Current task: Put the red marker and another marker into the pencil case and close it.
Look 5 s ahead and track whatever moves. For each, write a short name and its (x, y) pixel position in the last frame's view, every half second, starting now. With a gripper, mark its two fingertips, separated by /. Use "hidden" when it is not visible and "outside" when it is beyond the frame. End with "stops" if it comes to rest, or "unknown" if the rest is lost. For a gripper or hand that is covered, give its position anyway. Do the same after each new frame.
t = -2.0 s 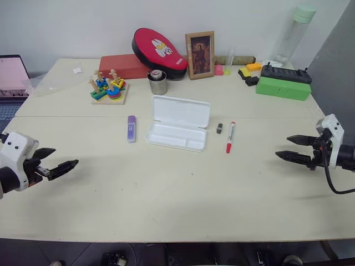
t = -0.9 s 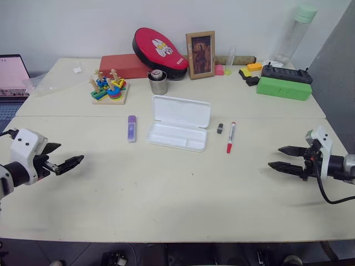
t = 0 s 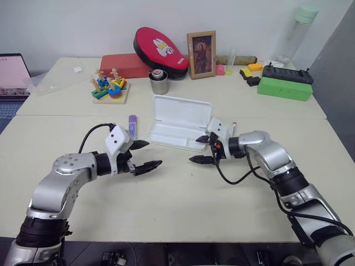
white plastic pencil case: (179, 124) (179, 124) (179, 124) (176, 147) (174, 159) stops
red and white marker: (231, 137) (231, 137) (231, 137) (231, 137) (231, 137) (231, 137) (231, 137) (231, 137) (227, 135) (238, 121) (186, 139)
small dark gray eraser: hidden (220, 129) (220, 129) (220, 129) (220, 129) (220, 129) (220, 129) (220, 129) (214, 131) (207, 138) hidden
left gripper: (150, 144)/(162, 161) (156, 137)/(169, 155) (158, 134)/(171, 153) (146, 151)/(159, 172) (144, 153)/(157, 174) (159, 149)/(172, 172) (182, 144)/(194, 167) (189, 136)/(202, 160) (190, 133)/(204, 158) (190, 122)/(205, 146) (137, 149)/(153, 171)
right gripper: (195, 140)/(189, 159) (189, 145)/(185, 157) (188, 147)/(186, 153) (189, 170)/(188, 175) (189, 183)/(189, 188) (203, 163)/(199, 173) (232, 130)/(217, 141) (235, 139)/(222, 145) (232, 139)/(228, 142) (242, 125)/(239, 129) (194, 140)/(192, 145)

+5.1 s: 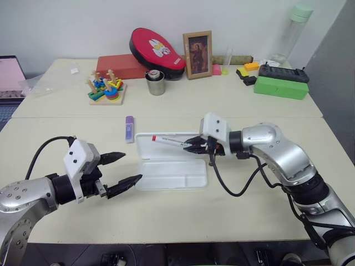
red and white marker: (176, 143) (170, 165) (170, 166) (170, 168) stops
purple highlighter: (131, 129) (131, 129) (131, 129) (131, 129) (131, 129) (132, 129) (132, 128) (136, 136) (148, 156) (159, 177) (161, 181)
left gripper: (126, 154)/(143, 176) (120, 156)/(138, 178) (124, 146)/(137, 162) (128, 135)/(136, 144) (129, 129)/(136, 130) (125, 134)/(138, 134) (127, 133)/(136, 134) (131, 139)/(138, 143) (141, 156)/(145, 164) (152, 172)/(153, 185) (154, 174)/(154, 187)
right gripper: (184, 142)/(183, 149) (176, 162)/(176, 167) (177, 137)/(173, 149) (178, 107)/(169, 126) (178, 82)/(165, 107) (176, 80)/(163, 106) (175, 80)/(163, 107) (181, 89)/(170, 116) (193, 110)/(186, 140) (205, 132)/(202, 163) (206, 137)/(204, 169)

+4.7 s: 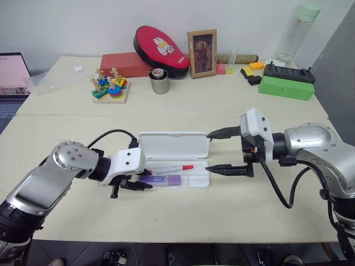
small dark gray eraser: (207, 138) (207, 138) (207, 138) (207, 138) (207, 138) hidden hidden (206, 131) (196, 160) (195, 180) (196, 180)
left gripper: (152, 173)/(153, 187) (156, 174)/(156, 187) (159, 149)/(164, 166) (161, 118)/(174, 138) (161, 105)/(178, 126) (160, 104)/(177, 125) (159, 105)/(175, 127) (159, 128)/(168, 154) (158, 141)/(164, 168) stops
right gripper: (206, 136)/(205, 168) (205, 138)/(204, 170) (211, 133)/(205, 158) (218, 125)/(207, 143) (216, 123)/(206, 136) (210, 130)/(204, 139) (212, 125)/(208, 130) (207, 129)/(205, 133) (196, 158)/(194, 162) (194, 175)/(192, 183) (192, 162)/(191, 187)

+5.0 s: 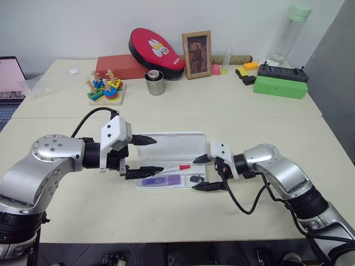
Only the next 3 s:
white plastic pencil case: (171, 161) (171, 161) (171, 161) (171, 170) (171, 176) stops
left gripper: (158, 142)/(164, 168) (121, 103)/(141, 121) (123, 117)/(141, 136) (125, 121)/(143, 141) (133, 133)/(148, 155) (143, 142)/(155, 163) (129, 131)/(148, 143)
right gripper: (192, 162)/(191, 187) (185, 91)/(175, 109) (179, 115)/(177, 119) (178, 137)/(177, 141) (179, 160)/(178, 163) (190, 159)/(189, 164) (213, 136)/(210, 145)

